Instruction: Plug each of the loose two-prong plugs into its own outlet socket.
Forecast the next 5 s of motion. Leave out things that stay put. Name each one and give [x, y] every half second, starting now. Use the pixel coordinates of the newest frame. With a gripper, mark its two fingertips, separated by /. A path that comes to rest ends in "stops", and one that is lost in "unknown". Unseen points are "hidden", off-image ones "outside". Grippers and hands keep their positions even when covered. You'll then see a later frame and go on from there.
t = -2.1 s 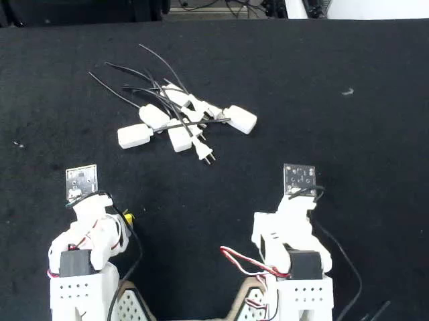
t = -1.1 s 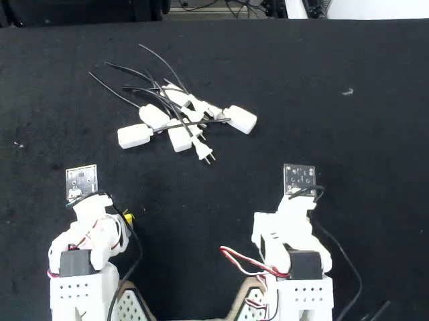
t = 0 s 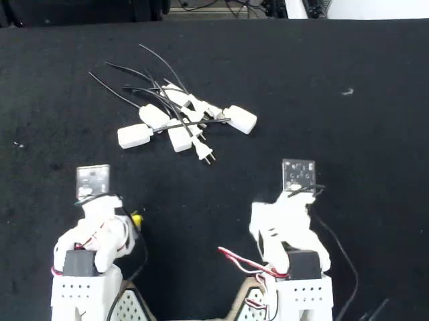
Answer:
white outlet socket with black cord: [147, 133] [147, 133] [147, 133] [147, 133] [147, 133] [147, 133] [154, 142] [163, 155] [170, 162] [170, 162] [167, 166]
left gripper: [119, 217]/[135, 216] [92, 172]/[111, 180] [64, 156]/[97, 157] [49, 136]/[65, 135] [77, 141]/[102, 139] [107, 133]/[133, 129] [122, 136]/[140, 132] [138, 163]/[146, 160] [146, 187]/[156, 185] [154, 171]/[175, 177] [155, 168]/[174, 174]
right gripper: [268, 195]/[280, 195] [276, 136]/[289, 133] [330, 144]/[349, 140] [336, 122]/[356, 118] [280, 107]/[296, 105] [250, 133]/[261, 131] [248, 139]/[258, 137] [248, 138]/[258, 136] [249, 138]/[259, 136] [253, 137]/[263, 135] [258, 136]/[268, 134]

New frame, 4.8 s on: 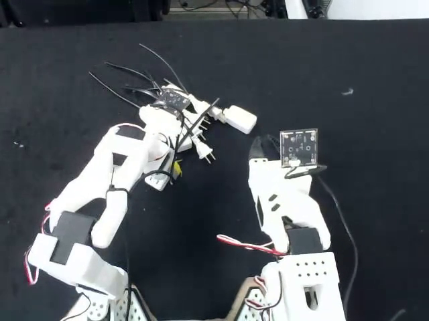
white outlet socket with black cord: [170, 162] [161, 171] [130, 169] [145, 179] [160, 189] [147, 194] [134, 199] [121, 196] [122, 197] [145, 197] [167, 198]
white two-prong plug with black cord: [192, 134] [190, 135] [156, 138] [159, 137] [162, 136] [159, 137] [156, 138] [156, 138] [156, 138] [159, 136] [162, 135]
white two-prong plug with black cord: [187, 92] [186, 95] [171, 92] stops
left gripper: [157, 167]/[179, 174] [151, 169]/[168, 173] [123, 167]/[139, 169] [137, 172]/[156, 174] [151, 177]/[172, 179] [139, 179]/[158, 181] [127, 182]/[144, 183] [105, 176]/[121, 175] [86, 205]/[101, 207] [117, 184]/[128, 186] [147, 164]/[156, 164]

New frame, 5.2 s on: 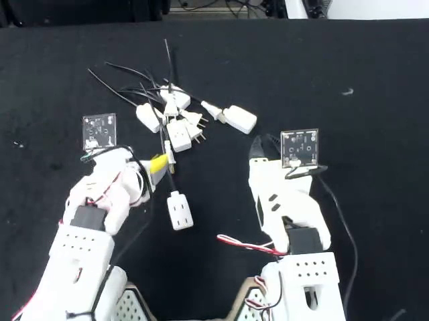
white outlet socket with black cord: [176, 198] [160, 201] [143, 204] [143, 204] [143, 204] [146, 205] [158, 206] [163, 205] [171, 211] [179, 218] [178, 245]
white two-prong plug with black cord: [164, 134] [161, 138] [158, 141] [158, 141] [158, 141] [158, 141] [161, 141] [165, 142] stops
left gripper: [160, 156]/[168, 156] [153, 172]/[163, 173] [145, 187]/[159, 189] [105, 197]/[118, 197] [62, 222]/[76, 218] [59, 229]/[72, 224] [63, 232]/[74, 226] [63, 232]/[75, 226] [66, 231]/[77, 225] stops
right gripper: [258, 136]/[268, 134] [258, 136]/[268, 134] [258, 136]/[268, 134] [203, 165]/[214, 159] [131, 206]/[143, 194] [136, 221]/[159, 206] [149, 221]/[169, 211] [158, 221]/[176, 210] [171, 229]/[187, 215] [184, 236]/[198, 220] [190, 257]/[197, 237]

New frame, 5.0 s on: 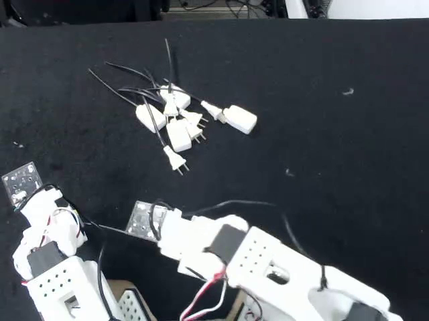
white outlet socket with black cord: [178, 245] [184, 225] [184, 225] [186, 224] [184, 203] [183, 200] [183, 200] [183, 200] [182, 198] [178, 189] [178, 188]
right gripper: [190, 257]/[197, 237] [195, 241]/[205, 223] [197, 241]/[207, 223] [197, 236]/[207, 219] [200, 208]/[208, 190] [204, 206]/[220, 186] [204, 205]/[219, 186] [202, 205]/[215, 185] [195, 203]/[206, 182] [189, 194]/[199, 171] [189, 193]/[199, 172]

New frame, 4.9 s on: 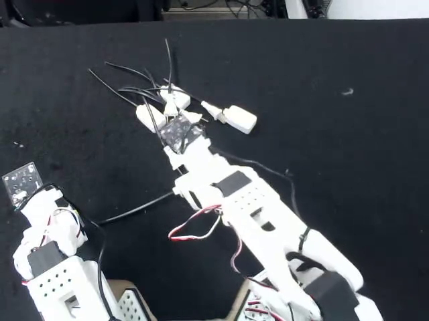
white outlet socket with black cord: [178, 189] [177, 188] [164, 203] [162, 206] [162, 206] [161, 202] [160, 195] [159, 189] [157, 191] [155, 195] [154, 197]
left gripper: [69, 231]/[80, 225] [69, 231]/[80, 225] [70, 231]/[81, 225] [70, 231]/[81, 225] [87, 221]/[100, 217] [104, 210]/[118, 209] [113, 204]/[126, 203] [122, 198]/[133, 198] [113, 199]/[125, 199] [101, 202]/[112, 201] [97, 204]/[108, 202]
right gripper: [189, 194]/[199, 172] [191, 191]/[200, 172] [179, 205]/[187, 186] [191, 210]/[198, 192] [190, 214]/[197, 197] [193, 209]/[202, 194] [208, 198]/[219, 186] [223, 187]/[235, 178] [207, 180]/[222, 169] [183, 173]/[200, 159] [167, 167]/[187, 153]

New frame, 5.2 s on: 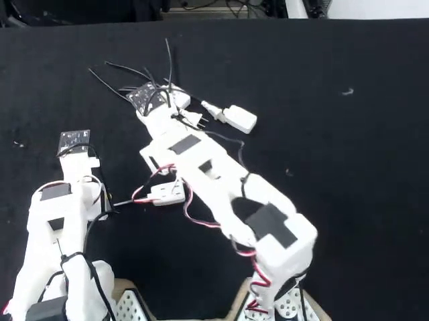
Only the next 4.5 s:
white two-prong plug with black cord: [166, 142] [169, 143] [173, 145] hidden hidden [241, 194] [231, 195] [222, 196] [214, 197] [213, 197]
right gripper: [163, 165]/[184, 150] [170, 159]/[180, 151] [202, 172]/[213, 165] [245, 196]/[254, 190] [246, 208]/[252, 199] [241, 215]/[246, 204] [229, 215]/[234, 203] [216, 215]/[221, 203] [211, 215]/[216, 200] [209, 214]/[213, 193]

